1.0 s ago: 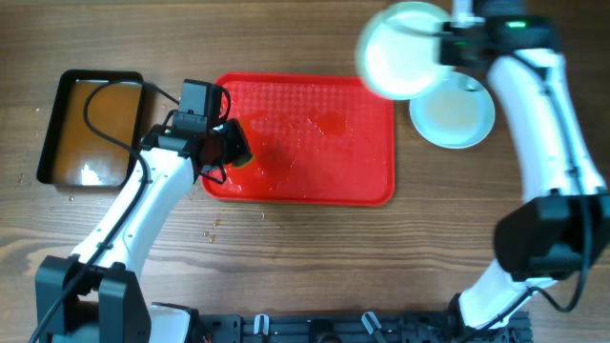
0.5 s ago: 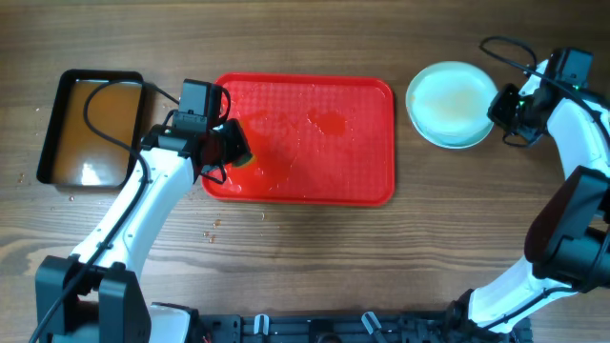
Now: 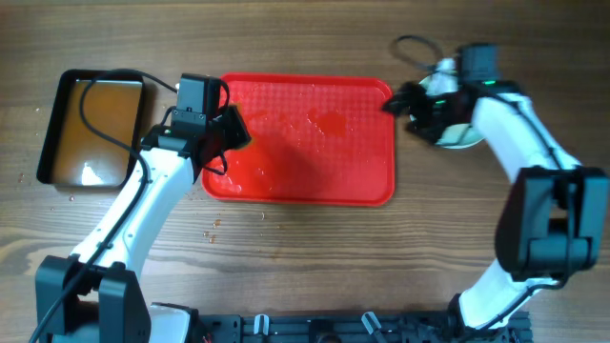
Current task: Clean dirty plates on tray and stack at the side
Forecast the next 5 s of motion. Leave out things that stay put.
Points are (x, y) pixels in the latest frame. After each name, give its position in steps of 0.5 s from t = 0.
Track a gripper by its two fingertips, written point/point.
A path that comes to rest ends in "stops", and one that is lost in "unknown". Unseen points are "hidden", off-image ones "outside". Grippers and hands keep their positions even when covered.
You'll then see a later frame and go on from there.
green and yellow sponge: (239, 133) hidden hidden (109, 137) hidden hidden hidden hidden hidden hidden hidden
robot's left gripper: (234, 127)/(234, 127) (103, 106)/(103, 106) (102, 140)/(110, 129) (86, 132)/(113, 99) (108, 158)/(136, 122) stops
robot's right gripper: (381, 108)/(406, 126) (300, 146)/(337, 147) (300, 146)/(337, 147) (310, 148)/(350, 149) (355, 193)/(405, 187) (353, 200)/(403, 194) (398, 181)/(443, 175) (446, 172)/(496, 171) (441, 173)/(492, 173) stops

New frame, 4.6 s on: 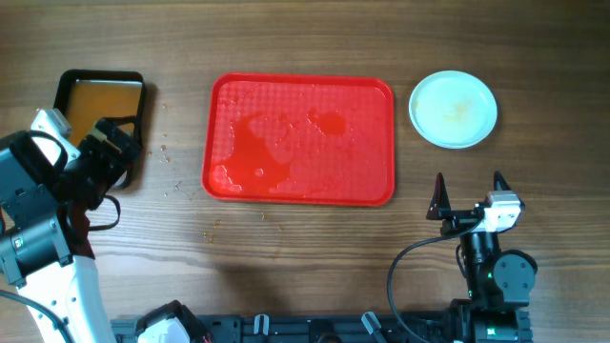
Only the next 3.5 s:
robot's left gripper: (109, 158)/(137, 122) (115, 172)/(144, 135) (192, 166)/(230, 165) (180, 180)/(219, 180) (165, 182)/(212, 181) (158, 180)/(210, 183) stops

